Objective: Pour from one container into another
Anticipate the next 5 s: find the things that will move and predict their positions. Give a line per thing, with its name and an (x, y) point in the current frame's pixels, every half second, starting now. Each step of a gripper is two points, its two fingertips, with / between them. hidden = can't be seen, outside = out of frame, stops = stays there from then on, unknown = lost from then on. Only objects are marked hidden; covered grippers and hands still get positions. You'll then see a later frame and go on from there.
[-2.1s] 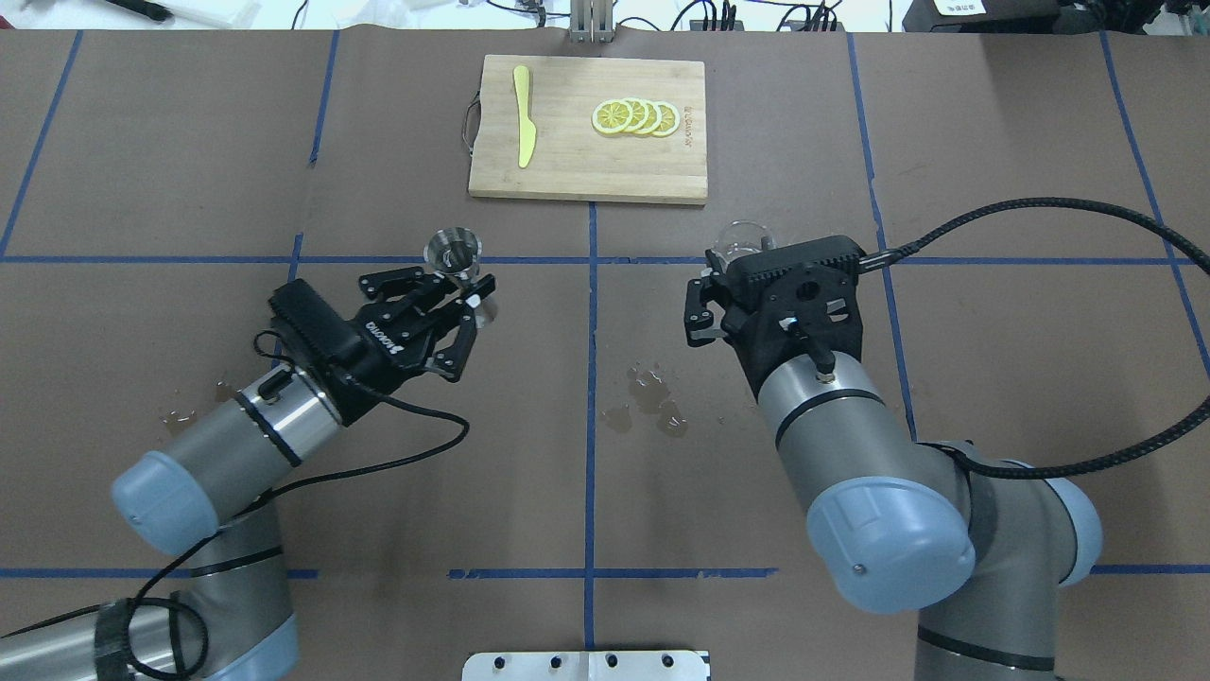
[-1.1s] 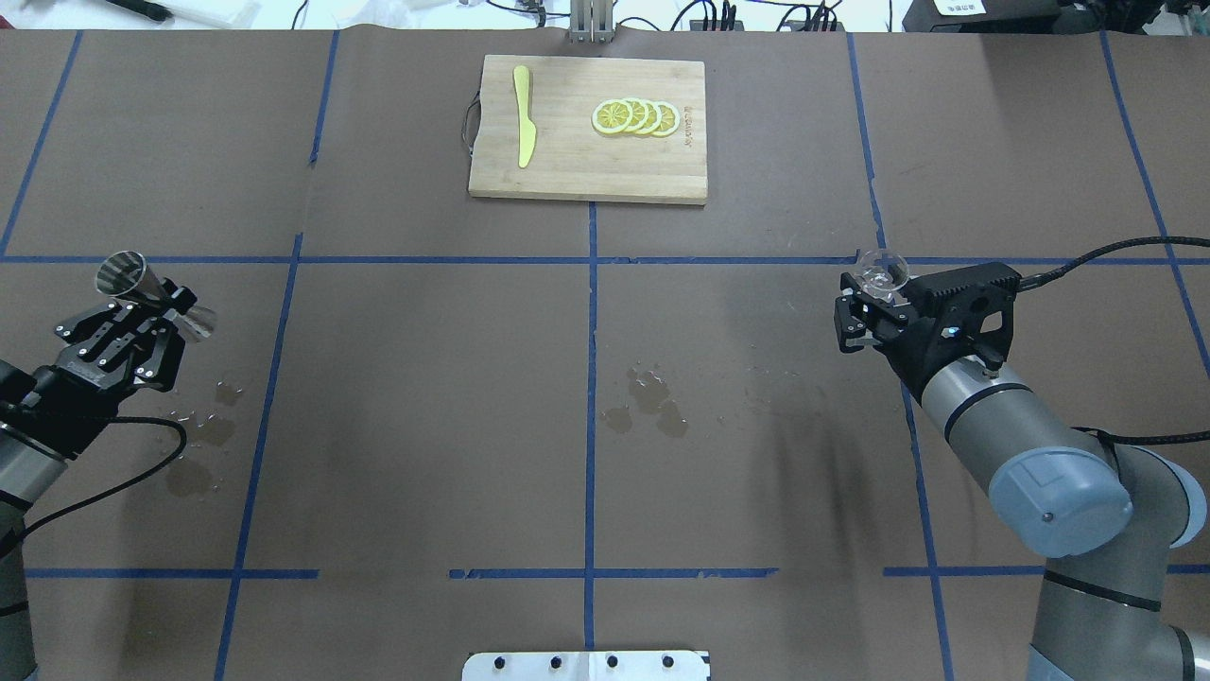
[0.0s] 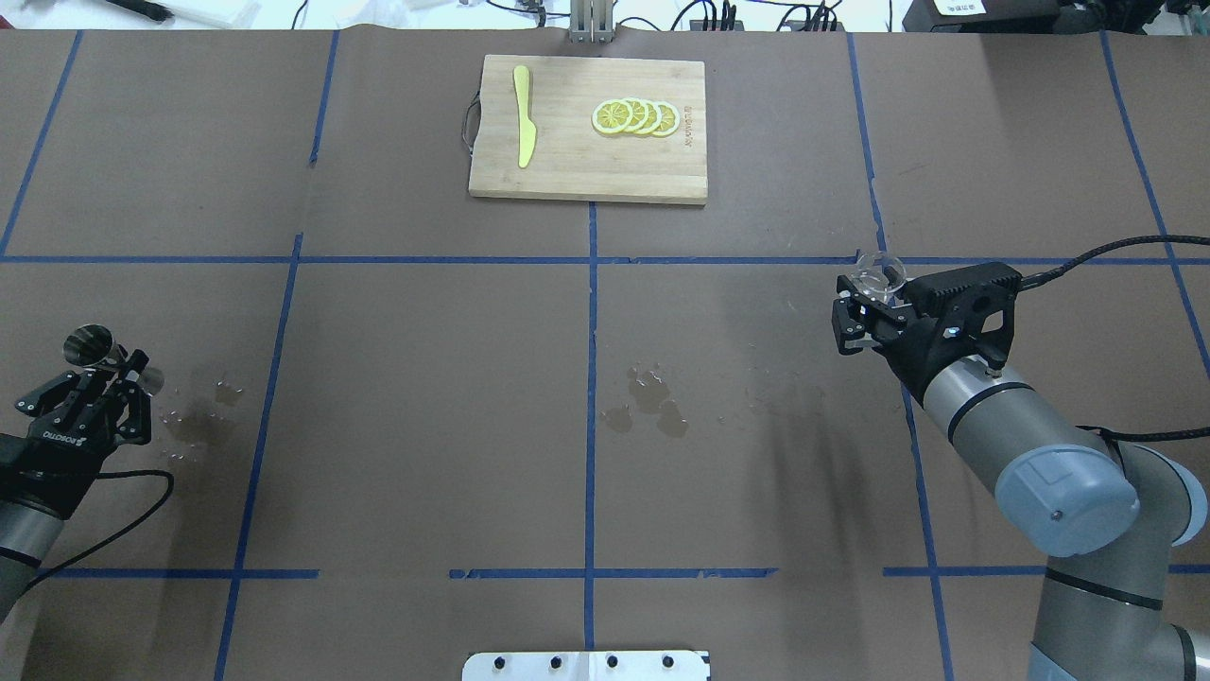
steel jigger: (115, 361) (117, 371) (120, 381) (125, 388) (129, 393) (133, 398) (134, 399) (134, 399) (132, 406) stops
robot's left gripper: (125, 350)/(143, 355) (126, 357)/(142, 361) (133, 371)/(148, 373) (138, 378)/(153, 380) (142, 383)/(157, 386) (145, 386)/(160, 389) (148, 391)/(163, 394) (147, 391)/(162, 394) (140, 392)/(164, 397) (136, 393)/(168, 400) (106, 398)/(172, 414)

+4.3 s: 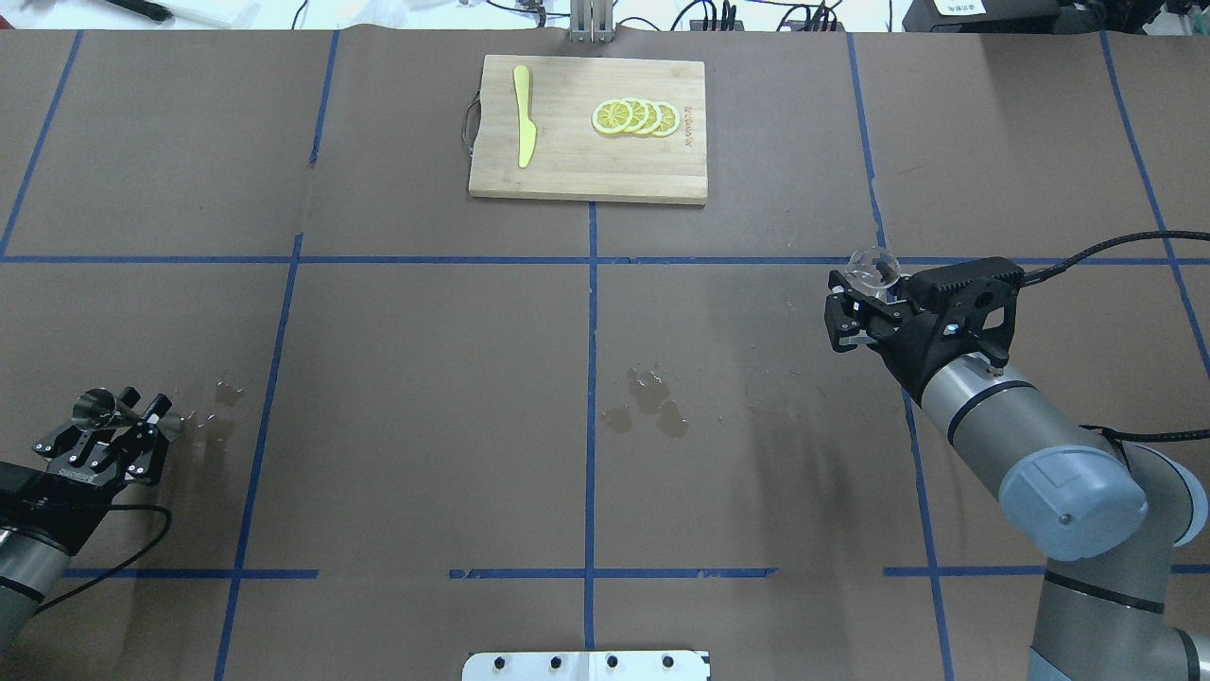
clear glass cup: (870, 274) (869, 274) (868, 273) (867, 272) (866, 271) (864, 271) (875, 275) (905, 285) (938, 309) (969, 338) (954, 370)
robot's left gripper: (138, 393)/(167, 399) (116, 396)/(173, 409) (95, 404)/(160, 423) (106, 427)/(164, 453) (55, 454)/(111, 487) outside/(32, 515) outside/(32, 438) outside/(21, 265) outside outside outside
robot's right gripper: (828, 273)/(868, 265) (828, 273)/(868, 265) (827, 272)/(867, 264) (824, 272)/(864, 264) (822, 271)/(863, 263) (822, 271)/(862, 263) (831, 274)/(871, 266) (860, 281)/(900, 275) (898, 285)/(935, 281) (928, 324)/(963, 318) (910, 364)/(945, 358)

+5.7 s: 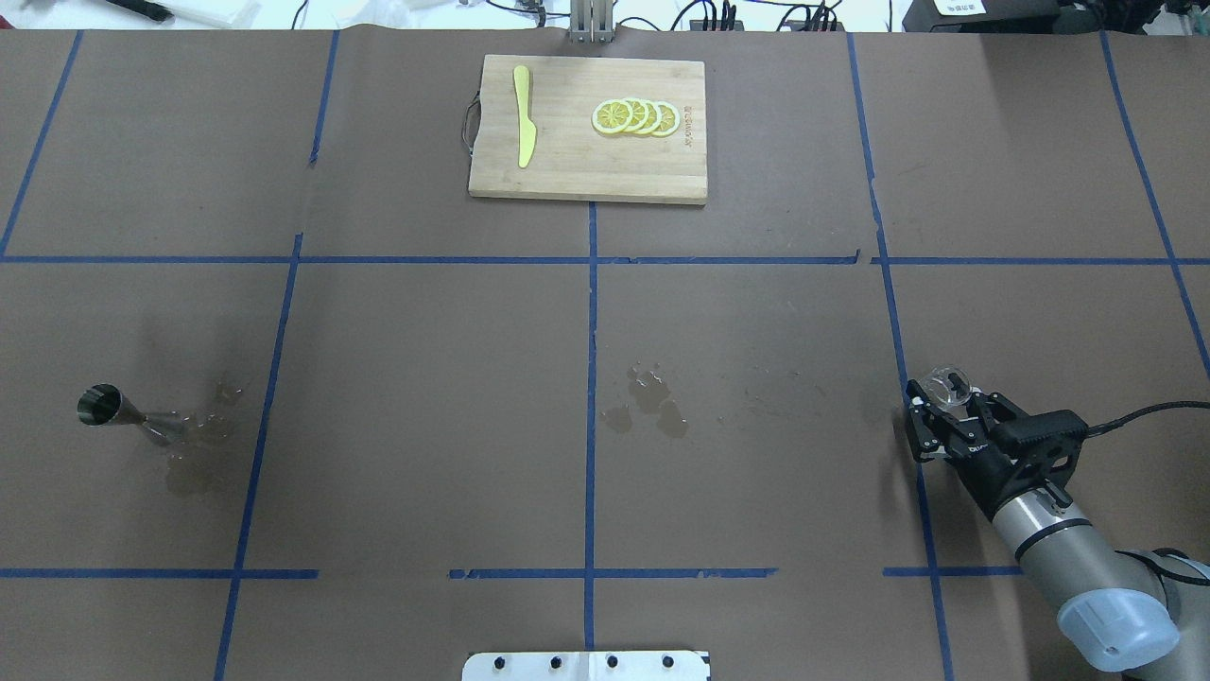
robot's right gripper: (905, 380)/(939, 373) (908, 383)/(942, 376) (907, 385)/(942, 377) (897, 392)/(955, 380) (892, 393)/(955, 382) (887, 393)/(950, 382) (910, 403)/(973, 390) (952, 453)/(1012, 436) (1007, 464)/(1065, 451) (1105, 377)/(1164, 370) (1202, 275)/outside

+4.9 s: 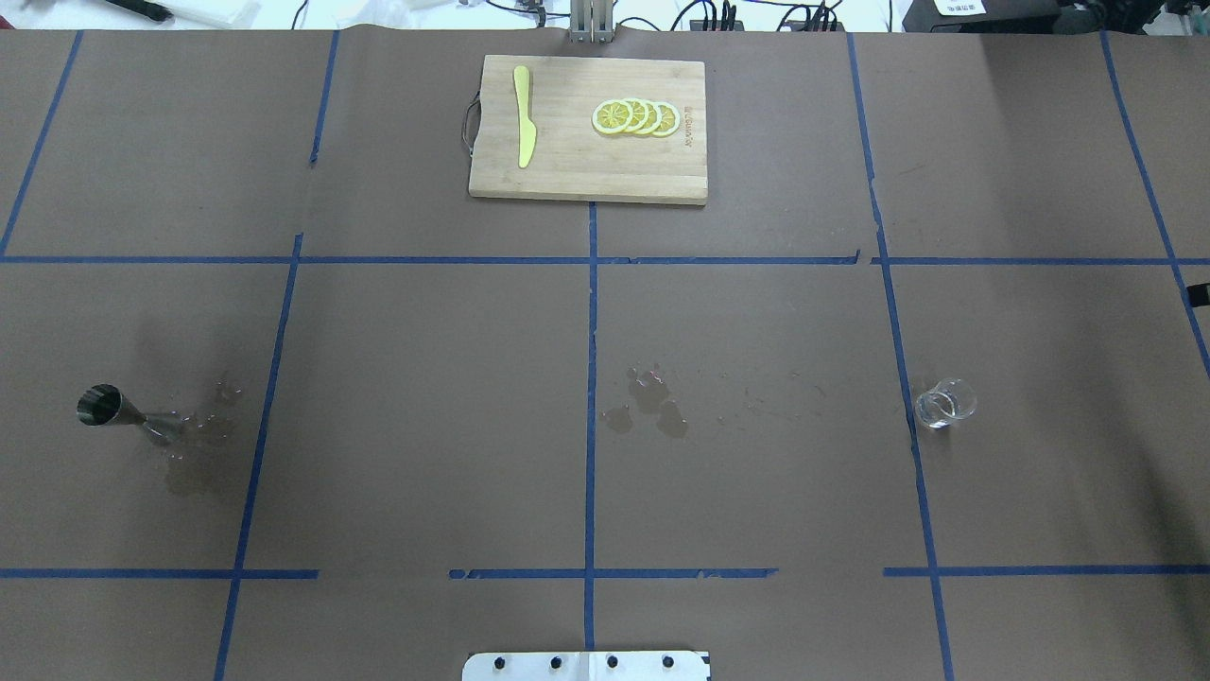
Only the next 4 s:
robot's right gripper: (1178, 293)/outside outside outside outside outside outside outside stops

